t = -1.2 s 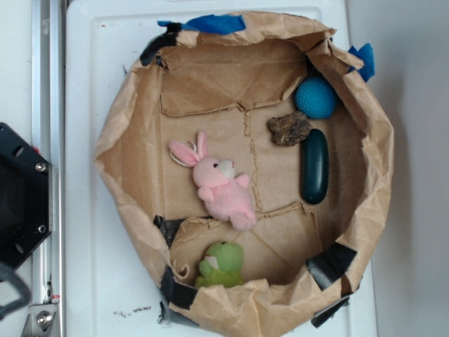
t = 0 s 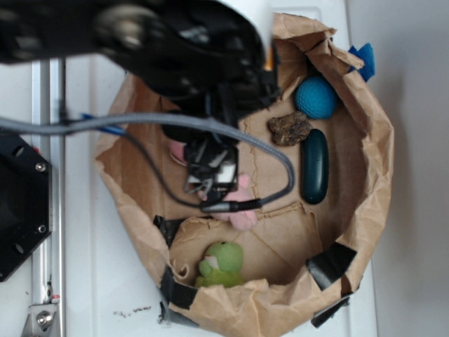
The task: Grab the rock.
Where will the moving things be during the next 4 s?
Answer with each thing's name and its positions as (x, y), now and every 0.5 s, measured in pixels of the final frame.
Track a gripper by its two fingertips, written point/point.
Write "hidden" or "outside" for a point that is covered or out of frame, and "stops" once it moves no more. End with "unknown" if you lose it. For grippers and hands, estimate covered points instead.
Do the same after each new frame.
dark green toy cucumber: (314, 166) (314, 166) (314, 166) (314, 166) (315, 168) (318, 172) (319, 176) stops
robot's right gripper: (233, 101)/(227, 185) (259, 130)/(250, 197) (277, 132)/(272, 195) (293, 114)/(294, 177) (291, 122)/(295, 181) (282, 131)/(286, 187) (281, 145)/(284, 185) (273, 140)/(276, 181) (239, 107)/(240, 158)

